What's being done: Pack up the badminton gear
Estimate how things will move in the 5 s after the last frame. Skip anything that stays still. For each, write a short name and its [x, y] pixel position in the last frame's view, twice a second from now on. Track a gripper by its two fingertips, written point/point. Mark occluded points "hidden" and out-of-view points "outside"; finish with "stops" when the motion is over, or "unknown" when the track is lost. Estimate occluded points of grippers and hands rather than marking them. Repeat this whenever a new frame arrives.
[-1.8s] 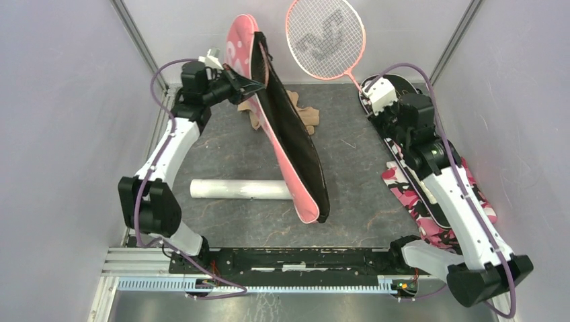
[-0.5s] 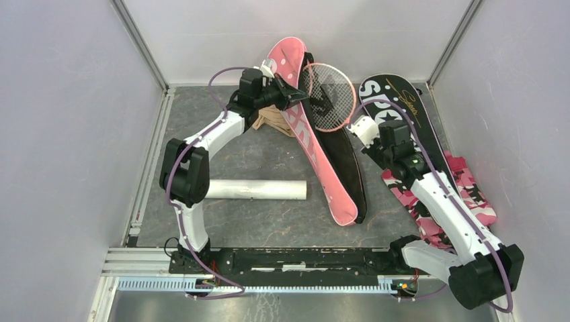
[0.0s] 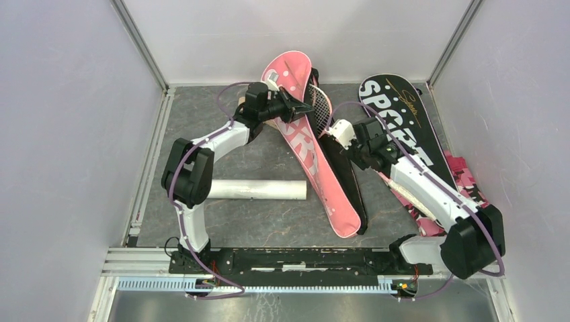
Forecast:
pink badminton racket: [354, 151] [336, 147] [326, 149] [327, 149] [328, 149] [326, 147] stops
robot's right gripper: [357, 157]/[357, 157] [339, 150]/[339, 150] [324, 151]/[328, 147] [333, 166]/[343, 153] [338, 195]/[346, 182] [341, 193]/[345, 188] [338, 190]/[342, 185] [333, 185]/[338, 180] [330, 187]/[337, 176] [337, 181]/[347, 164] [349, 161]/[365, 146]

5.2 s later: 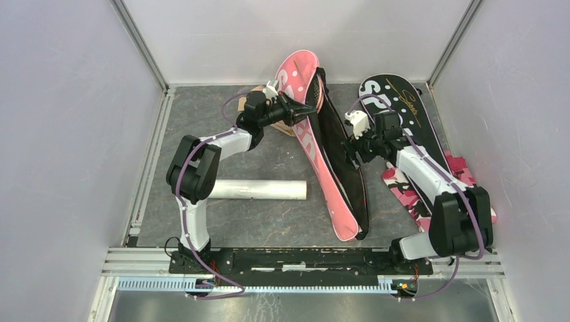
pink racket bag: [322, 142] [322, 143] [328, 146] [334, 148] [336, 151] [337, 154] [337, 157] [337, 159] [336, 163] [334, 164] [336, 168]
robot's left gripper: [316, 109]/[316, 109] [314, 111]/[314, 111] [324, 109]/[332, 105] [313, 109]/[323, 113] [306, 107]/[311, 124] [320, 107]/[319, 128] [324, 105]/[320, 124] [326, 106]/[318, 127] [324, 113]/[315, 133] [316, 125]/[311, 136] [307, 136]/[307, 136]
robot's right gripper: [346, 160]/[360, 149] [343, 154]/[343, 154] [341, 156]/[341, 156] [348, 157]/[348, 157] [350, 161]/[350, 161] [350, 163]/[350, 163] [349, 168]/[349, 168] [349, 170]/[349, 170] [347, 173]/[347, 173] [345, 179]/[344, 174] [342, 175]/[345, 153]

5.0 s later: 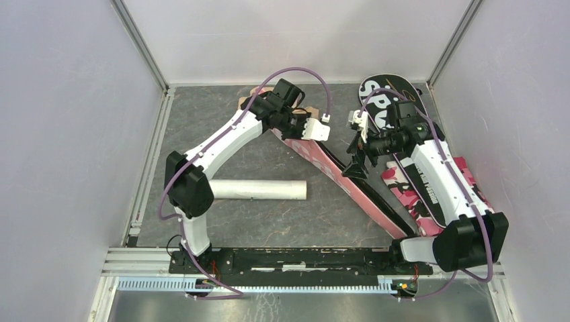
pink racket bag: [336, 168] [336, 167] [333, 164] [327, 160] [323, 161] [317, 161] [317, 161] [317, 160] stops
robot's left gripper: [306, 136]/[306, 136] [302, 138]/[302, 138] [293, 143]/[293, 143] [288, 134]/[289, 142] [285, 132]/[285, 152] [272, 129]/[271, 145] [258, 127]/[257, 141] [255, 130]/[254, 144] [253, 130]/[252, 142] [251, 131]/[251, 139] [250, 135]/[249, 141]
robot's right gripper: [341, 173]/[346, 152] [332, 171]/[341, 150] [333, 166]/[335, 159] [336, 152]/[336, 152] [335, 157]/[335, 157] [338, 161]/[338, 161] [340, 162]/[340, 162] [341, 163]/[341, 163] [341, 163]/[341, 163] [341, 163]/[341, 163] [343, 157]/[343, 157]

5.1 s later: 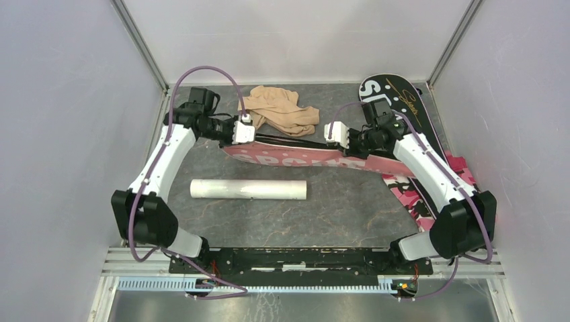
robot's left gripper: [249, 136]/[249, 142] [249, 136]/[249, 140] [250, 140]/[250, 144] [250, 145]/[249, 149] [250, 145]/[250, 149] [251, 145]/[251, 148] [251, 145]/[251, 149] [250, 147]/[250, 151] [253, 147]/[253, 151] [256, 149]/[256, 152] [258, 149]/[258, 153]
robot's right gripper: [344, 153]/[344, 153] [345, 147]/[345, 147] [348, 154]/[349, 146] [305, 154]/[306, 138] [271, 147]/[273, 139] [259, 150]/[260, 144] [250, 151]/[251, 147] [251, 149]/[251, 149] [257, 148]/[257, 148] [262, 150]/[262, 150] [268, 150]/[268, 150]

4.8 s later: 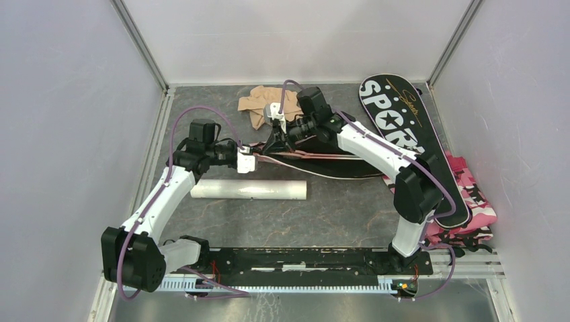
robot's left gripper: [258, 149]/[258, 153] [250, 146]/[250, 150] [251, 148]/[251, 152] [252, 158]/[251, 161] [252, 158]/[251, 161] [252, 160]/[251, 163] [250, 161]/[249, 164] [247, 160]/[246, 164] [246, 157]/[246, 160] [246, 156]/[246, 159] [247, 149]/[248, 153]
robot's right gripper: [265, 150]/[265, 150] [288, 146]/[288, 145] [279, 151]/[280, 144] [259, 162]/[260, 158] [253, 162]/[254, 159] [252, 162]/[254, 156] [251, 167]/[252, 163] [258, 163]/[258, 163] [270, 159]/[270, 159] [274, 159]/[274, 157] [281, 165]/[281, 148]

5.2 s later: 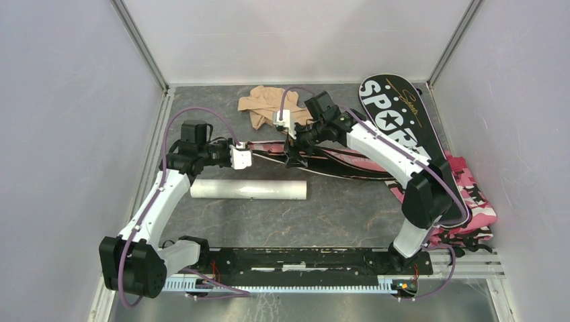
robot's left gripper: [248, 148]/[248, 151] [248, 147]/[248, 151] [249, 147]/[250, 151] [255, 142]/[256, 150] [263, 135]/[264, 153] [262, 143]/[263, 154] [261, 148]/[262, 149] stops
robot's right gripper: [285, 166]/[285, 147] [304, 161]/[307, 140] [320, 151]/[320, 148] [324, 142]/[324, 142] [325, 143]/[325, 143] [325, 144]/[325, 144] [325, 149]/[325, 145] [315, 145]/[317, 132] [284, 145]/[284, 131] [274, 155]/[272, 141] [272, 154]/[271, 146]

